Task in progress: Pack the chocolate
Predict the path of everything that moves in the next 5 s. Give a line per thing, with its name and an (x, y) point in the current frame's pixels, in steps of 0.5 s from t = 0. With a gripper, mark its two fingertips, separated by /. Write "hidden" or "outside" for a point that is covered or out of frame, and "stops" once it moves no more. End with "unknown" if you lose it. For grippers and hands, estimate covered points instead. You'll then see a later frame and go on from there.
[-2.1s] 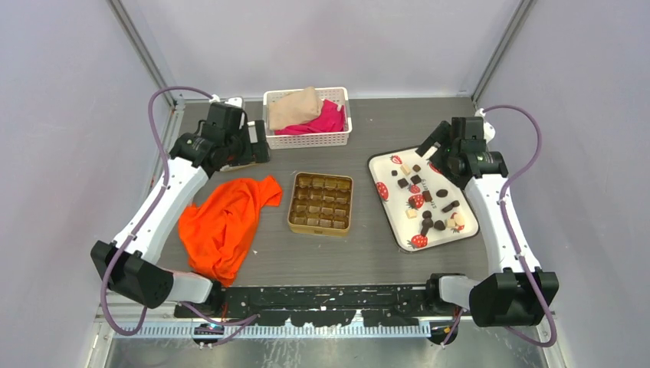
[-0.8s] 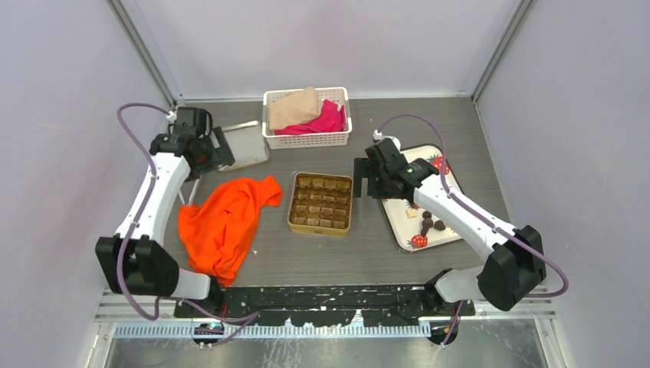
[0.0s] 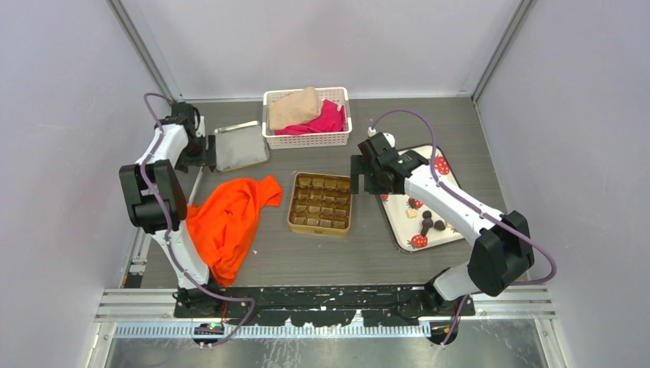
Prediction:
metal tongs: (194, 179) (196, 178) (197, 176) (195, 146) (255, 164) (258, 169) (258, 170) (269, 181) (301, 207) (333, 233) (349, 245)
gold compartment tin: (321, 203) (321, 203) (321, 203) (321, 203) (321, 203) (321, 203) (317, 192) (318, 180) stops
robot's left gripper: (188, 172)/(211, 170) (193, 176)/(202, 176) (197, 175)/(200, 175) (193, 144)/(195, 144) (278, 154)/(280, 155) (278, 158)/(279, 159) (276, 161)/(278, 161) (287, 164)/(289, 165) (338, 217)/(339, 218) (362, 250)/(363, 251) (366, 249)/(367, 250)
robot's right gripper: (356, 190)/(386, 190) (357, 189)/(387, 189) (359, 190)/(389, 190) (360, 189)/(390, 190) (360, 218)/(389, 215) (336, 244)/(361, 233) (318, 224)/(344, 215) (328, 208)/(356, 205) (416, 188)/(445, 202) (432, 182)/(460, 200) (436, 183)/(464, 203)

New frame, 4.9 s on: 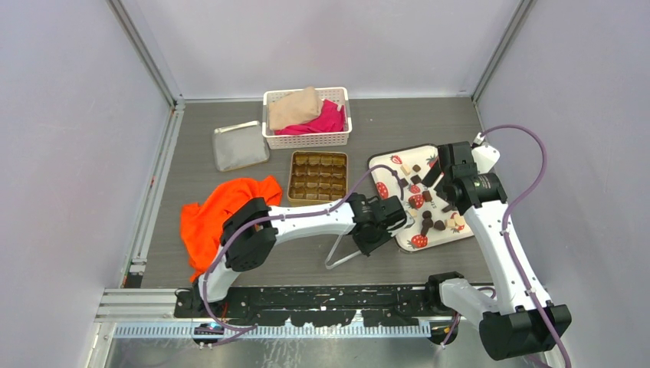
metal tongs: (349, 245) (344, 245) (344, 245) (344, 245) (344, 245) (344, 245) (344, 245) (344, 245) (350, 245) (360, 245) (369, 246)
robot's left gripper: (366, 250)/(367, 251) (359, 243)/(366, 253) (332, 185)/(345, 194) (280, 170)/(295, 173) (282, 173)/(297, 176) (283, 175)/(297, 179) (282, 179)/(296, 182) (282, 181)/(296, 184) (283, 181)/(296, 185) (280, 179)/(294, 183) (272, 178)/(286, 180)
robot's right gripper: (436, 183)/(464, 203) (437, 186)/(465, 206) (416, 194)/(443, 212) (364, 229)/(392, 242) (359, 241)/(373, 247) (366, 225)/(372, 226) (362, 231)/(388, 242) (357, 240)/(373, 247) (367, 240)/(368, 241) (375, 224)/(376, 224) (360, 218)/(387, 209)

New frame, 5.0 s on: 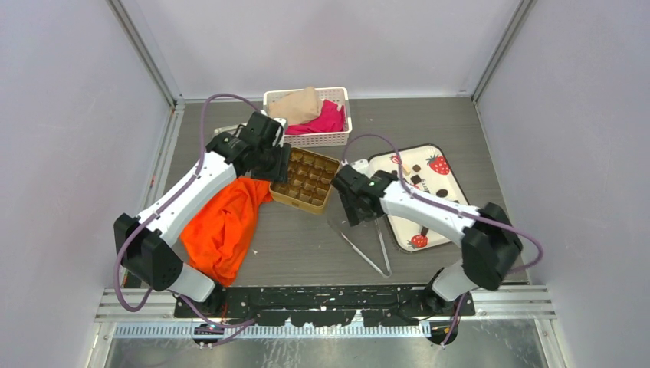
metal tongs: (369, 246) (369, 246) (369, 246) (368, 246) (363, 244) (360, 243) (362, 246) (367, 245) (379, 223) (396, 202) (411, 198)
robot's left gripper: (272, 178)/(286, 180) (274, 176)/(288, 178) (276, 176)/(290, 178) (277, 176)/(291, 177) (277, 176)/(291, 177) (277, 176)/(291, 177) (277, 176)/(291, 177) (279, 176)/(292, 177) (261, 157)/(274, 156) (266, 161)/(276, 160) (287, 171)/(296, 171)
robot's right gripper: (361, 219)/(386, 210) (364, 232)/(394, 229) (362, 244)/(391, 242) (356, 255)/(384, 250) (348, 252)/(376, 243) (344, 250)/(371, 241) (352, 248)/(367, 244) (367, 249)/(374, 247) (375, 219)/(382, 219) (394, 197)/(401, 199) (406, 196)/(413, 199)

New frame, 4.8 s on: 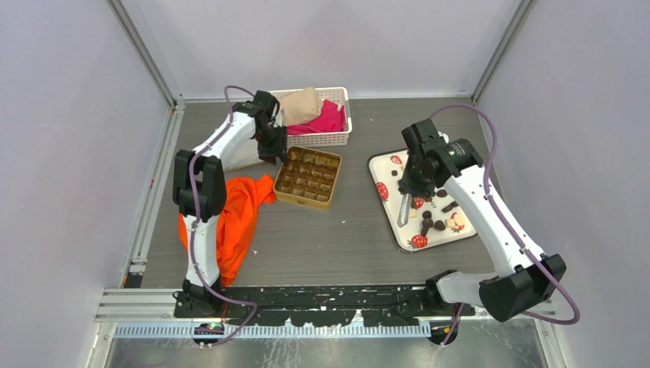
metal tongs: (409, 196) (414, 200) (414, 211) (414, 224) (413, 229) (411, 230) (410, 228) stops
gold compartment tin: (308, 178) (326, 183) (334, 184) stops
robot's left gripper: (278, 164)/(287, 163) (298, 181)/(307, 181) (306, 183)/(315, 183) (297, 161)/(308, 163) stops
robot's right gripper: (404, 192)/(411, 195) (410, 200)/(417, 202) (409, 213)/(416, 215) (407, 234)/(417, 237) (402, 235)/(416, 239) (401, 236)/(414, 240) (402, 235)/(414, 239) (402, 229)/(413, 232) (403, 235)/(414, 237) stops

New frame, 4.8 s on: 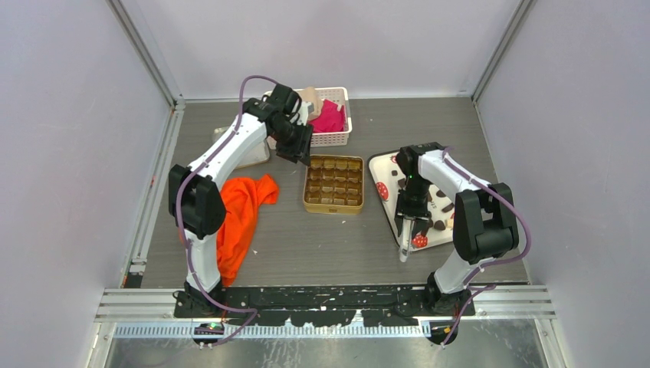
metal tongs: (409, 230) (403, 216) (398, 207) (399, 212) (399, 215) (399, 216) (399, 217) (396, 217) (391, 216) (376, 230) (373, 235)
robot's right gripper: (400, 236)/(412, 238) (394, 218)/(405, 220) (391, 216)/(404, 218) (391, 218)/(405, 221) (392, 221)/(404, 223) (392, 223)/(404, 225) (393, 224)/(404, 225) (395, 221)/(406, 222) (387, 217)/(398, 218) (367, 238)/(378, 238) (365, 237)/(382, 237)

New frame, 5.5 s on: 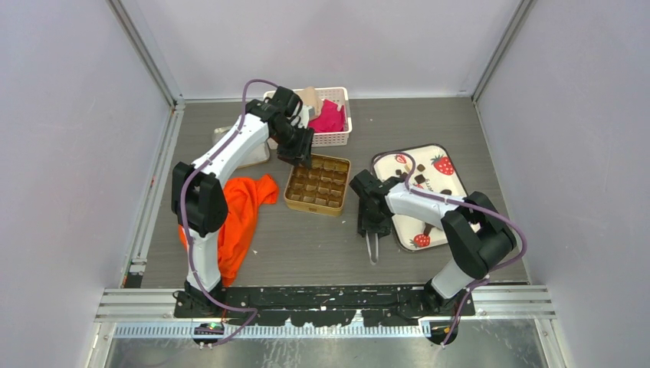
metal tongs: (373, 234) (378, 228) (400, 212) (409, 220) (408, 219) (406, 219) (405, 219) (403, 217) (402, 213) (403, 207) (403, 202)
gold compartment tin: (318, 184) (318, 184) (319, 184) (325, 184) (332, 184) stops
robot's left gripper: (299, 165)/(310, 167) (293, 164)/(304, 165) (270, 172)/(281, 171) (286, 185)/(296, 185) (289, 181)/(299, 180) (288, 174)/(299, 174) (288, 173)/(299, 173) (288, 172)/(299, 172) stops
robot's right gripper: (365, 235)/(379, 236) (376, 228)/(381, 229) (405, 214)/(412, 215) (404, 224)/(411, 225) (402, 221)/(409, 222) (399, 227)/(409, 229) (397, 227)/(410, 229) (394, 221)/(407, 223) (396, 219)/(406, 221) (397, 213)/(407, 214) (397, 209)/(407, 210)

